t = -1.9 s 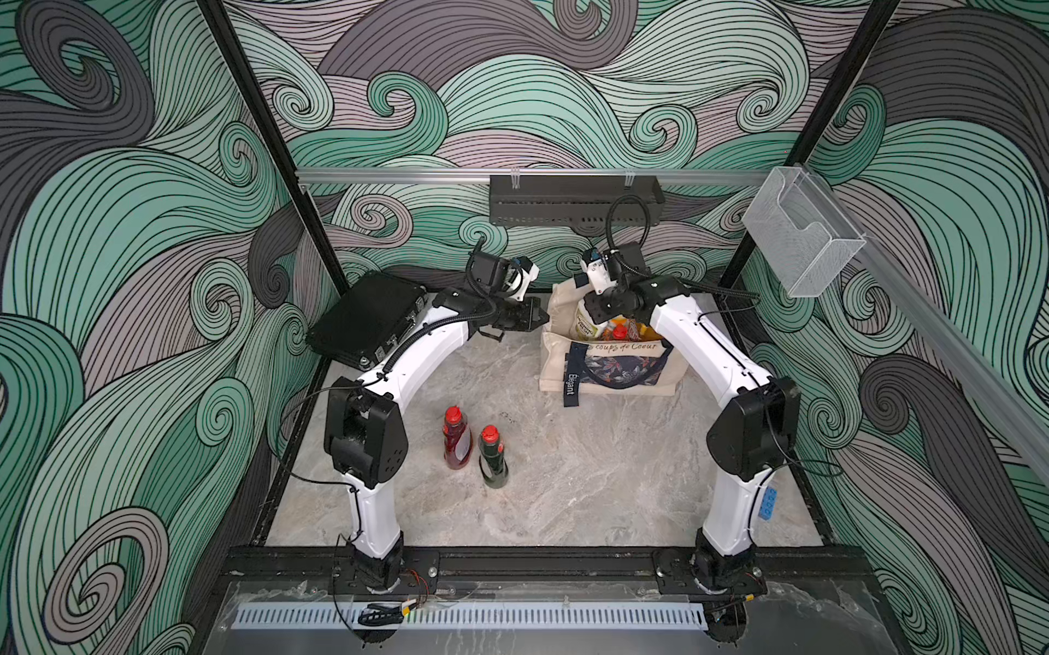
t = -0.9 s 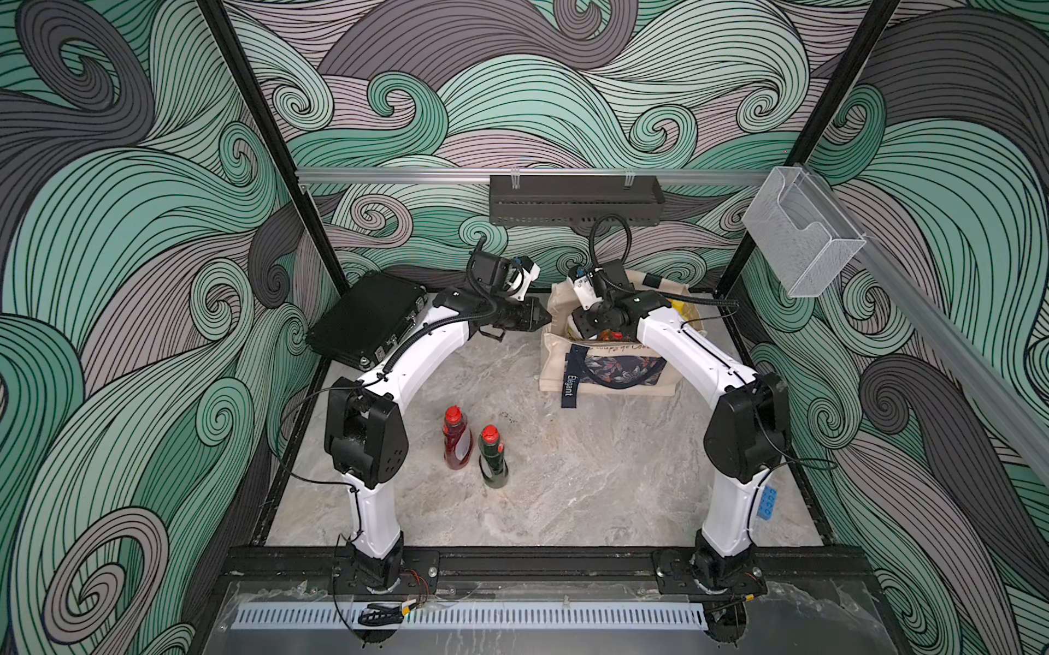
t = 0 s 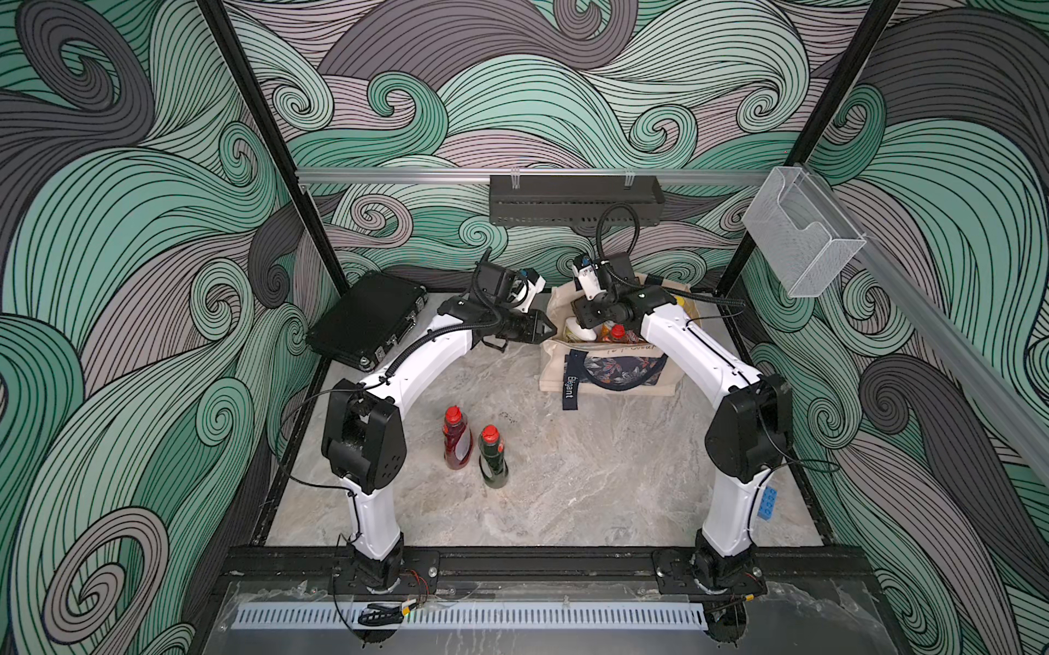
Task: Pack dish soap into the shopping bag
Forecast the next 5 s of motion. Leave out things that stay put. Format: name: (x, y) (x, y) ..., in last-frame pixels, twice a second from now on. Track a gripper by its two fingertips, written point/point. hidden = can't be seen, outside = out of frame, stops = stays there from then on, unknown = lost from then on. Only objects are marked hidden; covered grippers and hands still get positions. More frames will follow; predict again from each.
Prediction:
dark green soap bottle with red cap: (492, 458) (492, 458) (492, 458) (492, 458) (492, 458) (492, 458) (492, 458) (491, 458) (493, 457) (513, 446) (548, 426)
robot's left gripper: (546, 331)/(557, 332) (522, 315)/(550, 319) (440, 315)/(476, 309) (442, 321)/(477, 315) (439, 337)/(474, 329) (439, 340)/(474, 332) (435, 337)/(471, 330) (436, 339)/(472, 332) (438, 340)/(473, 333) (441, 341)/(476, 333) (462, 343)/(496, 338)
robot's right gripper: (575, 310)/(597, 300) (584, 298)/(612, 284) (562, 373)/(589, 344) (525, 449)/(549, 413) (495, 449)/(521, 417) (484, 448)/(507, 422) (481, 441)/(499, 423) (481, 438)/(493, 426) (484, 434)/(494, 423) (495, 425)/(505, 415) (541, 399)/(551, 390)

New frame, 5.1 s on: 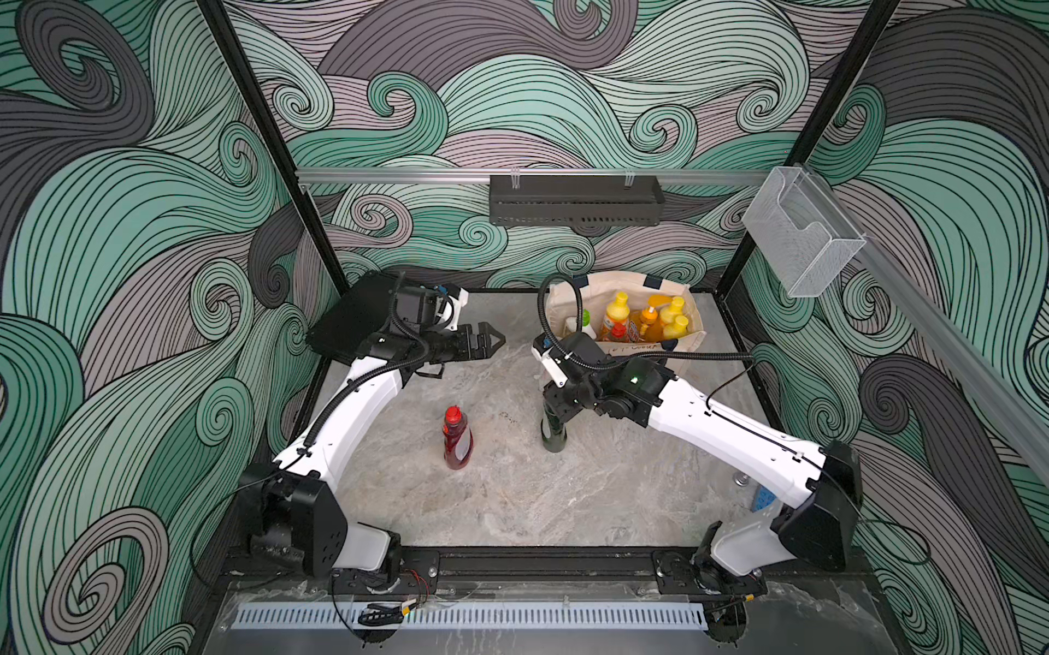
dark green soap bottle with red cap: (554, 422) (561, 403) (566, 370) (569, 347) (572, 331) (579, 329) (590, 321) (589, 306) (577, 299) (570, 305) (568, 313)
robot's left gripper: (471, 345)/(504, 340) (488, 329)/(521, 327) (500, 318)/(534, 317) (510, 312)/(544, 311) (519, 320)/(545, 320) (526, 312)/(551, 311) (537, 316)/(556, 316) (541, 320)/(553, 321) stops
robot's right gripper: (546, 395)/(557, 387) (557, 372)/(568, 363) (565, 335)/(576, 327) (573, 316)/(585, 309) (577, 291)/(589, 285) (584, 293)/(597, 287) (596, 285)/(609, 278) (599, 268)/(612, 262) (582, 259)/(594, 254) (570, 265)/(582, 260) (564, 289)/(575, 285)

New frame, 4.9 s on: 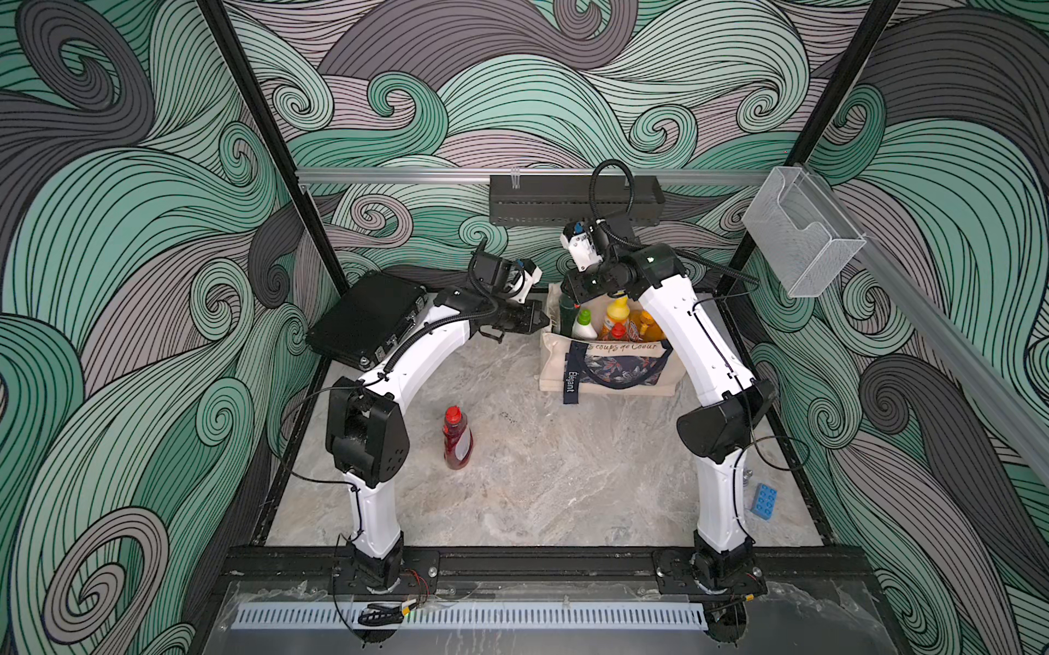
dark green soap bottle with red cap: (569, 313) (566, 314) (562, 326) (561, 332) stops
robot's left gripper: (546, 322)/(548, 322) (546, 322)/(548, 322) (546, 322)/(548, 322) (546, 322)/(548, 322) (545, 322)/(547, 322) (545, 322)/(547, 322) (537, 317)/(542, 317) (503, 312)/(511, 312) (440, 326)/(459, 324) (424, 351)/(445, 348) (415, 353)/(436, 347)
robot's right gripper: (565, 287)/(576, 283) (560, 288)/(571, 284) (557, 303)/(567, 299) (553, 306)/(563, 302) (552, 309)/(561, 305) (549, 310)/(566, 303) (553, 292)/(577, 283) (574, 302)/(602, 290) (533, 393)/(553, 364) (482, 447)/(495, 410) (454, 440)/(466, 409)

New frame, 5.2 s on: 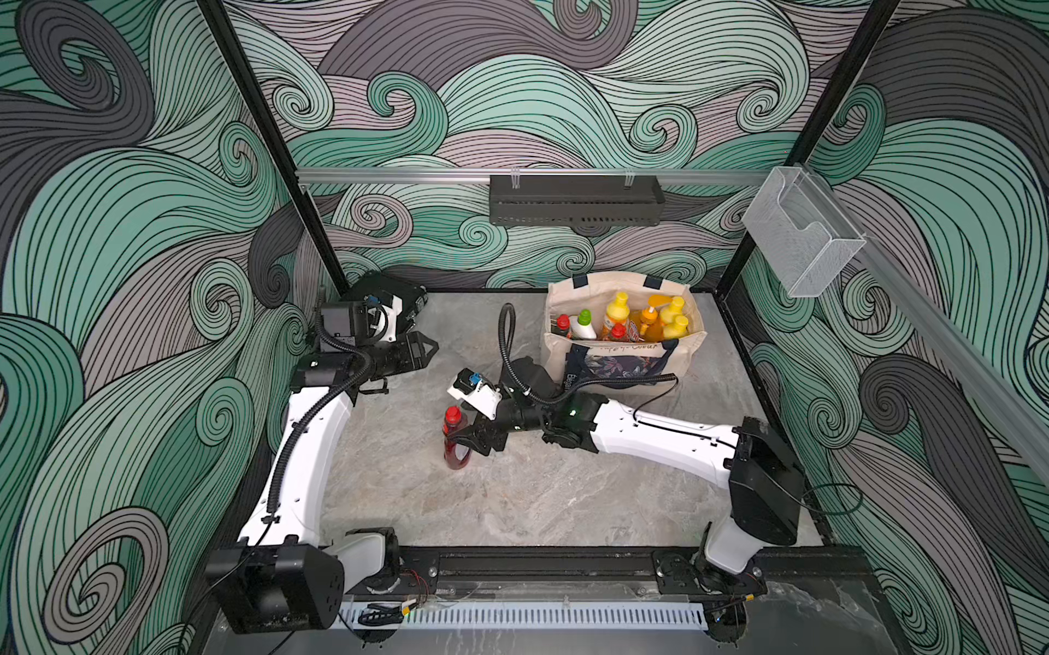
red dish soap bottle: (457, 439) (457, 439) (457, 439) (456, 440) (456, 440) (470, 435) (503, 409) (531, 367) (551, 336) (557, 314) (582, 298)
robot's left gripper: (415, 352)/(436, 346) (418, 349)/(438, 344) (420, 349)/(440, 343) (421, 350)/(441, 344) (421, 350)/(441, 344) (423, 349)/(443, 343) (445, 340)/(465, 336) (471, 319)/(491, 314) (481, 303)/(501, 299) (496, 306)/(516, 303) (513, 309)/(536, 308)
robot's right gripper: (450, 438)/(462, 408) (445, 436)/(456, 406) (444, 434)/(454, 408) (441, 427)/(449, 410) (443, 420)/(448, 408) (455, 416)/(461, 405) (493, 394)/(500, 383) (520, 339)/(530, 329) (544, 308)/(555, 298) (555, 280)/(567, 272) (579, 261)/(592, 255)

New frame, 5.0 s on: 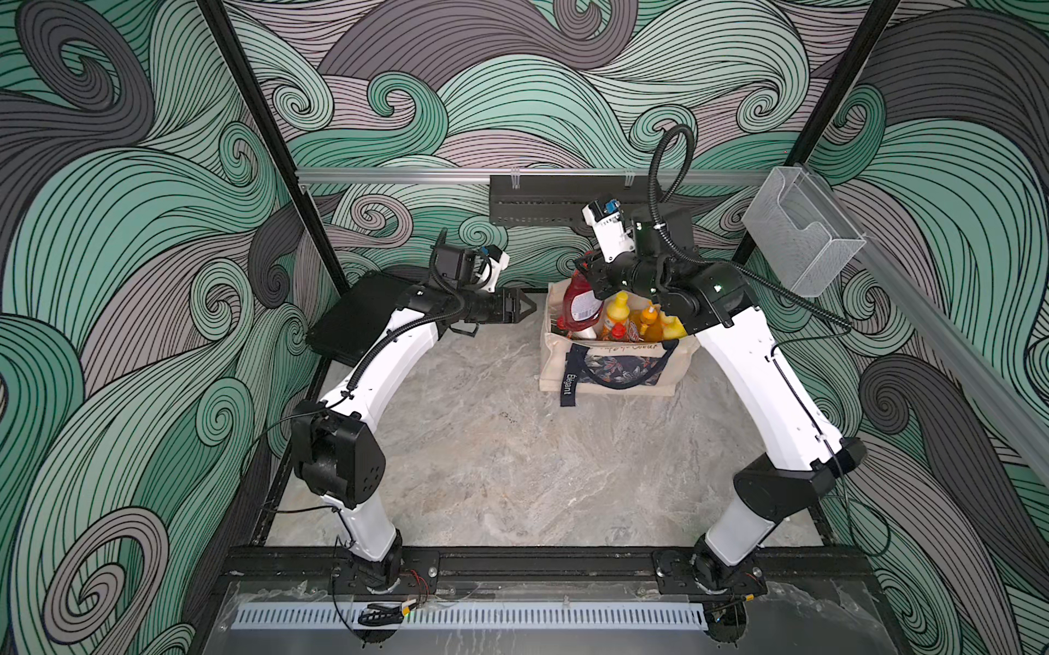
red dish soap bottle: (582, 298) (597, 293) (581, 304) (576, 314) (577, 323) (578, 331) (579, 336) hidden hidden hidden (584, 346)
robot's left gripper: (513, 309)/(536, 308) (527, 321)/(551, 322) (540, 329)/(549, 330) (544, 329)/(548, 330) (546, 330)/(548, 330) (546, 330)/(548, 330) (545, 331)/(547, 331) (545, 332)/(547, 332) (544, 334)/(546, 334) (542, 334)/(544, 334) (507, 320)/(530, 321)
robot's right gripper: (579, 261)/(592, 255) (591, 259)/(603, 254) (577, 265)/(588, 260) (568, 278)/(579, 273) (562, 285)/(573, 279) (568, 307)/(579, 302) (567, 317)/(579, 313) (565, 323)/(576, 319) (562, 327)/(573, 323) (559, 329)/(572, 324) (573, 320)/(601, 310)

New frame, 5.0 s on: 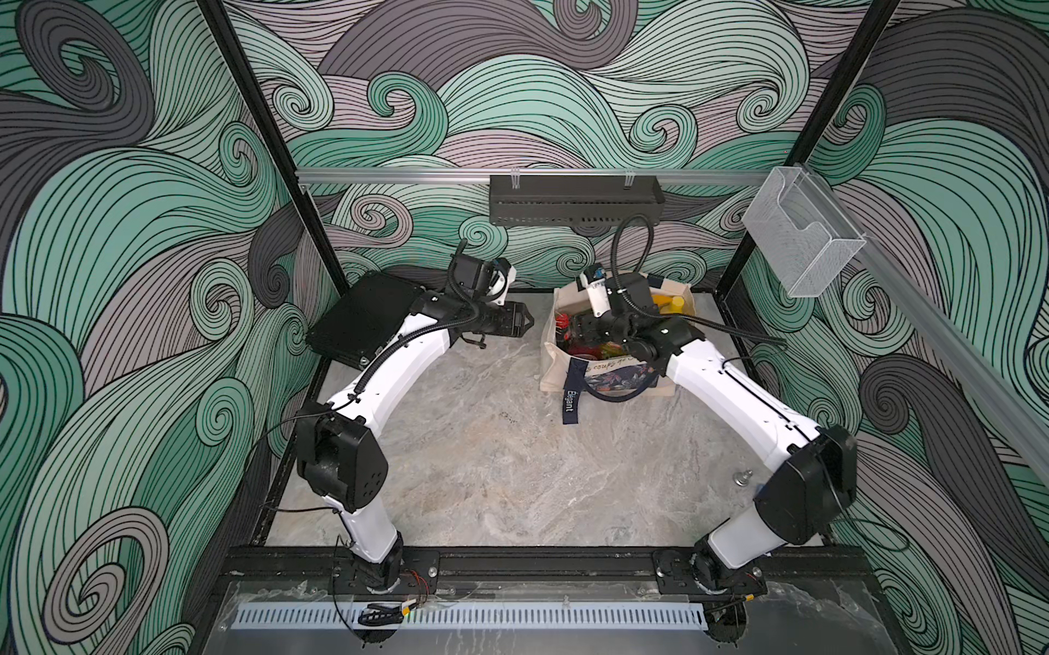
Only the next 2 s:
robot's left gripper: (507, 320)/(530, 321) (355, 365)/(395, 349) (362, 403)/(397, 390) (377, 384)/(416, 377) (378, 384)/(417, 377)
robot's right gripper: (573, 320)/(601, 310) (720, 345)/(768, 358) (664, 384)/(705, 390) (647, 380)/(686, 380) (647, 380)/(685, 379)

